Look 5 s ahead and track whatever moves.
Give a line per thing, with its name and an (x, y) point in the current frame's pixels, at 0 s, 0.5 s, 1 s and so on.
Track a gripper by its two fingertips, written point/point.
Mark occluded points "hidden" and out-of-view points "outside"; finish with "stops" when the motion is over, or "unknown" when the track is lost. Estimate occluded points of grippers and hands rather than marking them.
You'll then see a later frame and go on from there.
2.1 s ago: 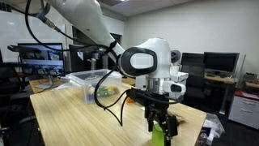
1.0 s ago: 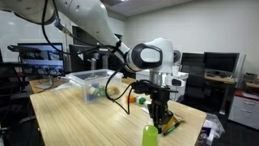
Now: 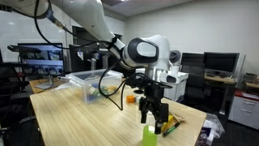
green plastic cup: (150, 137) (150, 133) (151, 130) (130, 110) (106, 89) (93, 80) (93, 86) (93, 88) stops
gripper: (158, 133)/(144, 124) (152, 140)/(143, 132) (152, 134)/(144, 128) (135, 84)/(129, 83) (108, 64)/(101, 64) (95, 62)/(84, 61) (121, 68)/(109, 67) (143, 82)/(127, 80) (150, 96)/(136, 96) (156, 106)/(143, 108) (157, 111)/(150, 112)

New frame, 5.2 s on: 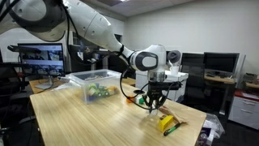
white cylinder: (154, 110) (142, 94) (125, 68) (118, 75) (111, 82) (106, 87) stops
flat white strip: (150, 113) (140, 96) (123, 70) hidden hidden hidden hidden hidden hidden hidden hidden
orange block: (130, 99) (129, 99) (129, 99) (129, 99) (129, 99) (129, 99) (129, 99) (130, 95) (130, 90) (130, 85) (115, 67)
gripper: (156, 112)/(151, 113) (145, 97)/(141, 97) (126, 70)/(123, 70) (103, 69)/(97, 69) (119, 62)/(107, 60) (142, 81)/(130, 79) (136, 94)/(127, 90) (134, 102)/(126, 97) (130, 103)/(127, 100) (133, 94)/(129, 92) (119, 67)/(115, 66)

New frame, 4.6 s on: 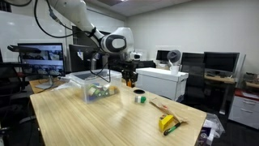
orange block: (130, 84) (111, 66) (102, 88) stops
green, white and gray block stack: (140, 99) (140, 99) (140, 99) (140, 99) (140, 99) (140, 99) (140, 100) (139, 99) (139, 89) (132, 64) (104, 68)
gripper: (133, 87)/(128, 86) (114, 67)/(109, 66) (105, 70)/(98, 69) (134, 66)/(125, 63) (147, 95)/(141, 90) (146, 99)/(143, 93) (142, 105)/(140, 100) (142, 99)/(141, 97) (139, 94)/(138, 93) (135, 61)/(134, 60) (107, 66)/(105, 65)

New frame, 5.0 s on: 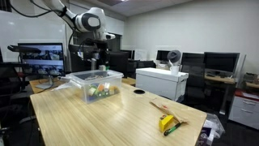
green, white and gray block stack: (104, 68) (101, 75) (98, 83) (96, 88) stops
yellow wedge block: (166, 123) (166, 123) (166, 123) (166, 123) (166, 123) (166, 123) (165, 123) (161, 119) (151, 105) (135, 79) (109, 64)
green and black marker: (172, 129) (172, 129) (172, 129) (172, 129) (172, 129) (172, 129) (169, 128) (165, 120) (155, 104) (138, 79) (112, 64)
gripper: (107, 66)/(105, 65) (109, 64)/(104, 62) (143, 62)/(132, 60) (170, 96)/(155, 92) (179, 119)/(162, 112) (175, 125)/(159, 115) (172, 132)/(157, 122) (164, 129)/(157, 124) (150, 113)/(147, 112) (135, 85)/(133, 85) (109, 69)/(107, 69)

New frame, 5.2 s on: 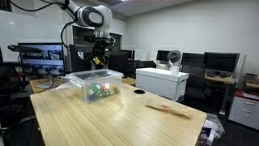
yellow wedge block: (97, 61) (93, 75) (91, 87) stops
brown paper sleeve: (168, 109) (168, 109) (168, 109) (168, 109) (168, 109) (168, 109) (168, 109) (168, 109) (167, 109) (163, 107) (146, 93)
gripper: (97, 69)/(95, 68) (91, 71)/(83, 69) (99, 70)/(85, 66) (129, 67)/(116, 65) (156, 86)/(144, 82) (167, 94)/(160, 88) (176, 109)/(172, 101) (170, 115)/(171, 107) (167, 112)/(167, 107) (163, 111)/(163, 110) (148, 100)/(148, 100)

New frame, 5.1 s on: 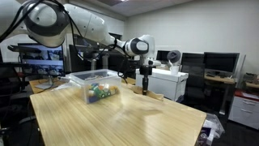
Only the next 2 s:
brown paper sleeve: (144, 92) (129, 75) (117, 76) (106, 78) (96, 81)
gripper: (146, 97)/(146, 97) (129, 78)/(129, 78) (109, 66)/(109, 66) (96, 71)/(93, 71) (101, 65)/(93, 63)

